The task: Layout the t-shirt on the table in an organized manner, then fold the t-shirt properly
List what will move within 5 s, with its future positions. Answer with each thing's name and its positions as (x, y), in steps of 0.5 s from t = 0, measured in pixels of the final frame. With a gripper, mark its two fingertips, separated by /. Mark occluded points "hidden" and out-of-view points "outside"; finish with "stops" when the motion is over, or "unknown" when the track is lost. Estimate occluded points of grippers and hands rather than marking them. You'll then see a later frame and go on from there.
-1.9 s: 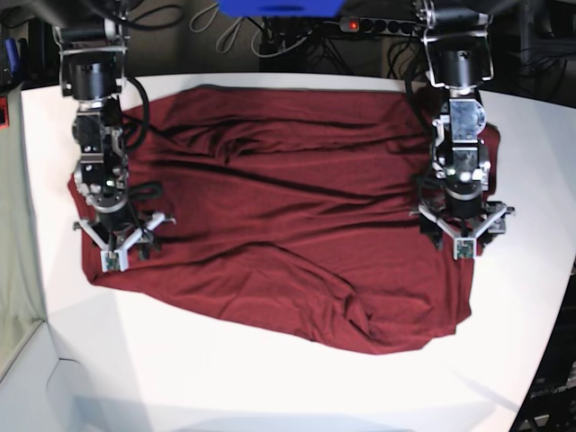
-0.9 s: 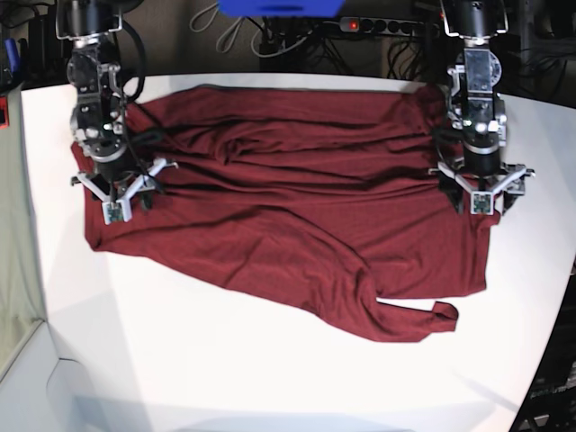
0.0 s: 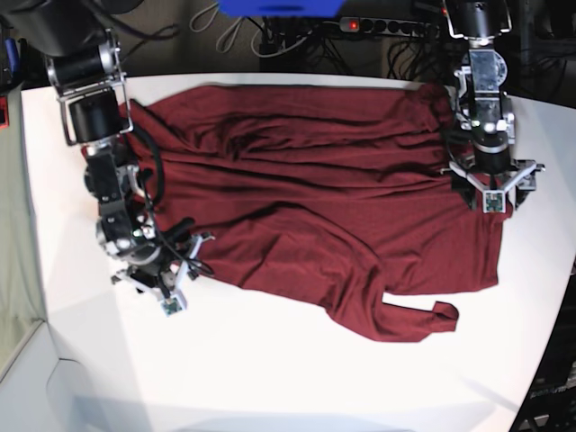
dark red t-shirt: (297, 195) (297, 196) (296, 197) (292, 204) (289, 207) (290, 208) (291, 208) (293, 207) (296, 207) (294, 210) (286, 213)
robot's left gripper: (506, 205)/(470, 203) (506, 207)/(470, 206) (506, 207)/(470, 206) (506, 207)/(470, 206) (506, 207)/(470, 206) (506, 207)/(470, 206) (506, 212)/(469, 211) (505, 244)/(469, 244) (503, 277)/(466, 279) (469, 278)/(433, 274) (451, 307)/(416, 303)
robot's right gripper: (193, 277)/(172, 285) (209, 272)/(185, 281) (193, 283)/(192, 283) (187, 335)/(186, 335) (159, 332)/(158, 333) (152, 348)/(151, 348) (149, 346)/(146, 346) (153, 322)/(149, 322) (161, 299)/(160, 299) (137, 290)/(136, 290) (117, 298)/(116, 298)

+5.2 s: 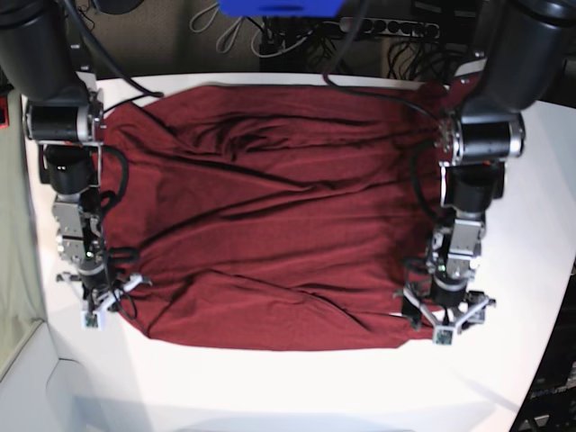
robot's left gripper: (453, 334)/(417, 330) (470, 298)/(436, 293) (452, 285)/(452, 285) (437, 281)/(437, 281) (457, 292)/(457, 292) (468, 331)/(468, 331) (455, 270)/(454, 270) (445, 295)/(445, 295) (472, 348)/(472, 348) (481, 299)/(480, 299) (473, 227)/(472, 227)
robot's right gripper: (116, 312)/(115, 312) (112, 302)/(111, 302) (108, 291)/(107, 291) (109, 289)/(108, 289) (107, 288)/(106, 288) (109, 288)/(108, 288) (118, 277)/(117, 277) (115, 289)/(114, 288) (92, 321)/(91, 321) (91, 269)/(90, 269) (108, 223)/(107, 223)

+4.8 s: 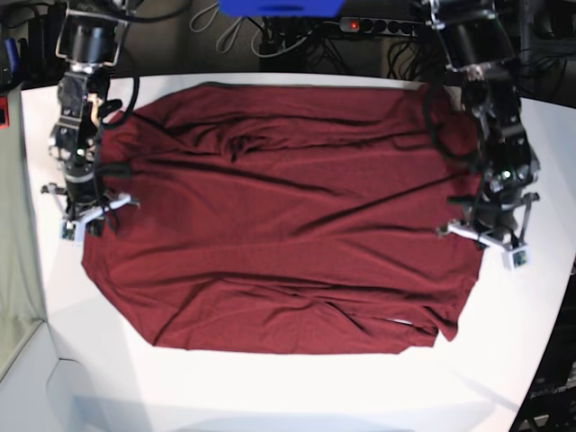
robot's left gripper: (477, 251)/(477, 251) (468, 222)/(468, 222) (473, 239)/(473, 239) (489, 282)/(489, 282) (455, 204)/(454, 204) (428, 128)/(427, 128) (430, 116)/(430, 116) (456, 111)/(456, 111) (521, 128)/(520, 128) (474, 109)/(447, 106) (452, 116)/(424, 110)
robot's right gripper: (98, 240)/(97, 240) (110, 213)/(109, 212) (83, 216)/(81, 215) (69, 255)/(67, 255) (71, 201)/(69, 201) (78, 184)/(77, 184) (79, 185)/(78, 184) (92, 174)/(91, 173) stops

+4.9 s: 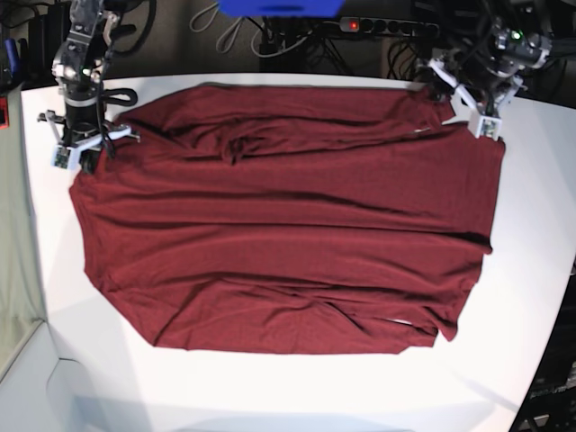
dark red t-shirt: (288, 217) (288, 217) (288, 217) (289, 220) (291, 223) (291, 222) (291, 221) (292, 220) (293, 223) (293, 229) (294, 240)
robot's left gripper: (459, 106)/(432, 101) (436, 107)/(410, 101) (427, 106)/(423, 105) (464, 123)/(460, 123) (481, 127)/(478, 127) (464, 111)/(461, 111) (463, 113)/(459, 113) (462, 111)/(459, 111) (463, 113)/(460, 113) (468, 142)/(464, 142) (493, 171)/(490, 171)
robot's right gripper: (92, 174)/(91, 174) (91, 176)/(90, 175) (91, 181)/(90, 180) (97, 181)/(96, 180) (114, 176)/(113, 176) (137, 162)/(119, 159) (184, 127)/(162, 127) (192, 127)/(158, 126) (175, 128)/(174, 128) (161, 163)/(159, 163) (152, 193)/(150, 193)

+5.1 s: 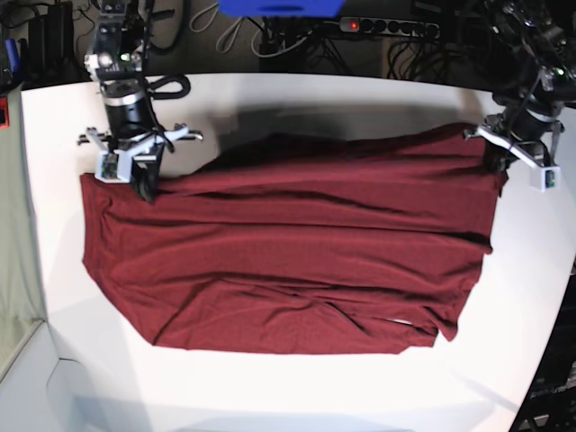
robot's left gripper: (493, 170)/(490, 170) (483, 156)/(480, 156) (482, 176)/(479, 177) (490, 166)/(470, 172) (518, 157)/(480, 173) (500, 153)/(460, 166) (493, 159)/(453, 170) (476, 159)/(468, 162) (474, 161)/(467, 163) (476, 161)/(469, 164) (485, 159)/(478, 162)
robot's right gripper: (151, 199)/(149, 199) (160, 206)/(159, 206) (161, 214)/(160, 214) (164, 207)/(162, 207) (164, 207)/(162, 207) (164, 207)/(162, 207) (182, 201)/(146, 201) (238, 160)/(203, 165) (240, 159)/(205, 163) (251, 161)/(232, 165) (237, 150)/(235, 151)

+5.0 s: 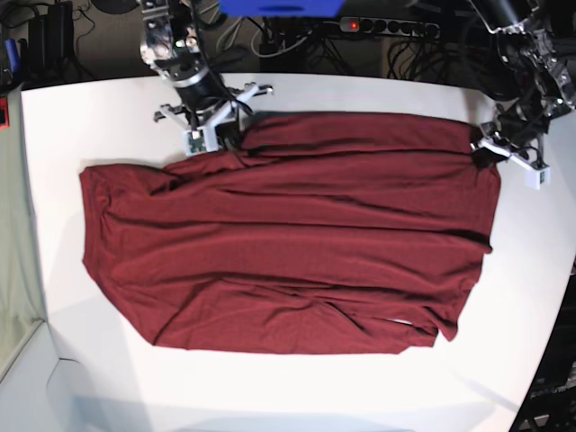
dark red t-shirt: (294, 234) (295, 227) (296, 221) (297, 222) (298, 223) (297, 225) stops
robot's left gripper: (485, 159)/(478, 162) (493, 143)/(485, 145) (493, 141)/(486, 143) (504, 134)/(496, 135) (513, 133)/(505, 135) (517, 158)/(509, 160) (521, 191)/(513, 194) (514, 158)/(506, 160) (498, 143)/(490, 145) (507, 134)/(478, 141) (494, 118)/(466, 125)
robot's right gripper: (237, 150)/(235, 151) (234, 120)/(233, 120) (231, 103)/(229, 104) (229, 103)/(227, 103) (230, 98)/(228, 98) (229, 114)/(227, 115) (225, 158)/(223, 159) (225, 162)/(223, 163) (246, 151)/(244, 152) stops

